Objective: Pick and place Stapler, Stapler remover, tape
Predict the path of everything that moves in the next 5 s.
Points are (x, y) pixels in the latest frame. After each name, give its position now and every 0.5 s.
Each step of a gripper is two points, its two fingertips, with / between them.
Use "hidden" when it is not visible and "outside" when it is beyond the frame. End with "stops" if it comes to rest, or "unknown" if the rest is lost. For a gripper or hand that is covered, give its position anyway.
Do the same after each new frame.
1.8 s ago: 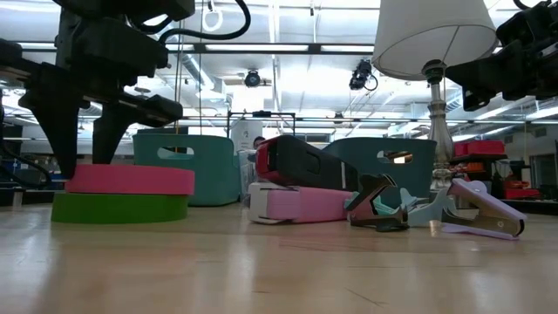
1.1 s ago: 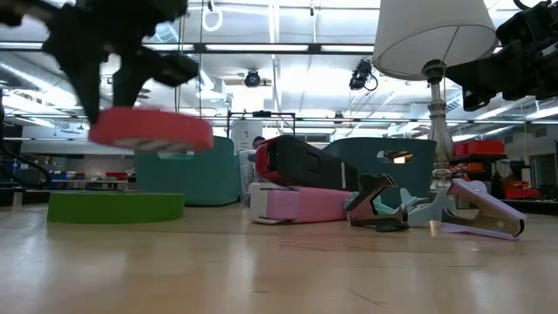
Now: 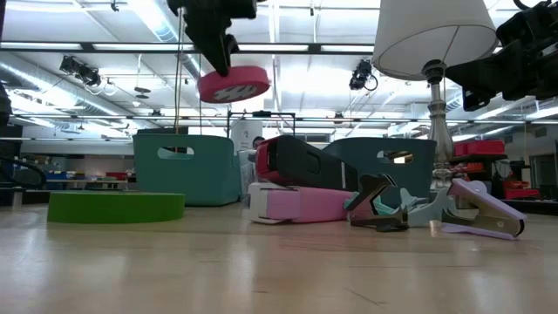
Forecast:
pink tape roll: (234, 85) (208, 112) (209, 125) hidden hidden hidden hidden hidden hidden hidden hidden
robot's left gripper: (230, 80)/(227, 76) (211, 109)/(210, 108) (217, 120)/(219, 118) (212, 151)/(215, 150) (213, 169)/(216, 168) (214, 169)/(220, 167) (212, 156)/(219, 153) (221, 138)/(228, 134) (231, 119)/(234, 112) (239, 108)/(236, 99) (235, 88)/(224, 72)

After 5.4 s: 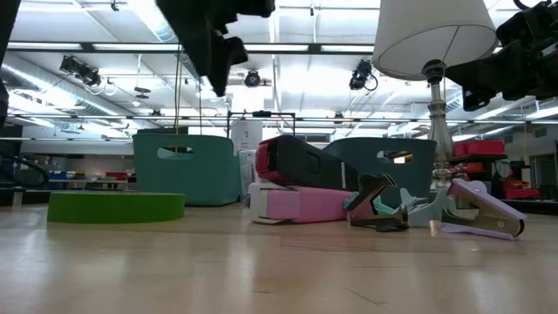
green tape roll: (116, 208) (116, 208) (116, 208) (116, 208) (116, 208) (116, 208) (117, 208) (118, 208) (119, 208) (109, 192) (131, 164)
robot's left gripper: (220, 94)/(203, 75) (155, 94)/(121, 70) (114, 117)/(67, 97) (117, 172)/(77, 167) (125, 188)/(90, 186) (121, 191)/(88, 187) (125, 196)/(93, 194) (122, 209)/(89, 210) (115, 210)/(97, 210) (102, 207)/(87, 207) (136, 124)/(123, 116)

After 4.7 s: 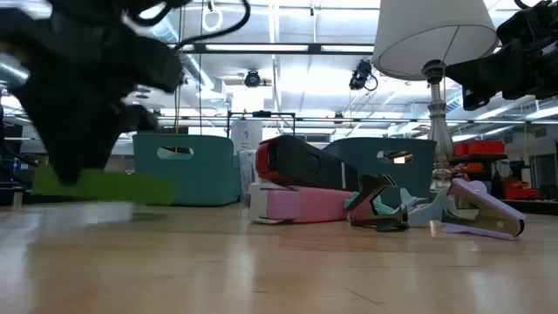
green tape roll: (105, 186) (149, 149) (193, 113) (204, 108) (202, 125) (201, 144) hidden hidden hidden hidden hidden
robot's left gripper: (92, 187)/(75, 184) (172, 88)/(162, 79) (218, 81)/(215, 76) (213, 108)/(215, 105) (209, 121)/(213, 119) (216, 144)/(220, 142) (212, 163)/(217, 162) (217, 168)/(222, 166) (218, 167)/(222, 167) (217, 167)/(223, 167) (214, 163)/(225, 162)

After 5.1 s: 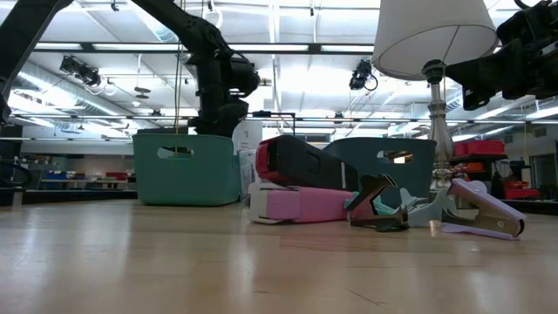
robot's left gripper: (216, 156)/(228, 155) (224, 141)/(235, 139) (235, 125)/(245, 121) (246, 119)/(253, 112) (251, 106)/(258, 93) (262, 88)/(268, 67) (280, 65)/(296, 33) (279, 63)/(300, 28) (274, 88)/(308, 44) (269, 120)/(306, 82) (274, 122)/(311, 83)

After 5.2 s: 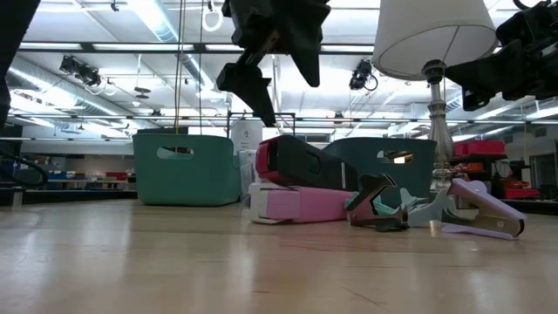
black and red stapler: (305, 165) (305, 165) (305, 165) (306, 167) (312, 168) (318, 166) (312, 153) (312, 147) (299, 125) (287, 104) (278, 100)
mint green staple remover: (373, 207) (373, 207) (373, 207) (375, 207) (384, 208) (391, 208) stops
grey-blue staple remover: (426, 209) (426, 209) (426, 209) (427, 209) (431, 210) (441, 211) stops
robot's left gripper: (273, 124)/(314, 85) (270, 145)/(310, 120) (271, 161)/(312, 140) (268, 175)/(308, 158) (273, 173)/(300, 160) (274, 170)/(299, 159) (267, 135)/(290, 120) (268, 131)/(288, 118) (264, 93)/(283, 78) (258, 79)/(277, 67) (250, 89)/(269, 83)

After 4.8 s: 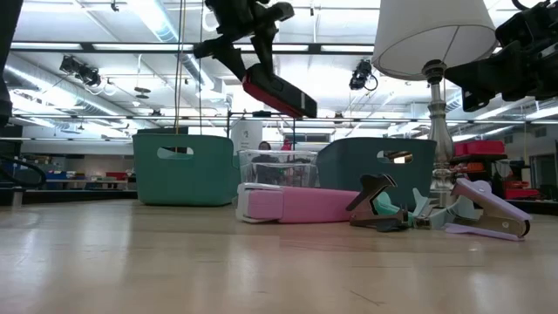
black and red stapler: (279, 92) (277, 113) (276, 133) (277, 146) (278, 158) (279, 168) (279, 173) stops
robot's left gripper: (252, 85)/(272, 77) (253, 104)/(273, 99) (260, 126)/(280, 123) (262, 139)/(281, 136) (260, 150)/(279, 147) (259, 156)/(280, 153) (256, 155)/(281, 151) (257, 144)/(285, 139) (283, 109)/(311, 94) (295, 88)/(325, 63) (291, 72)/(323, 30)

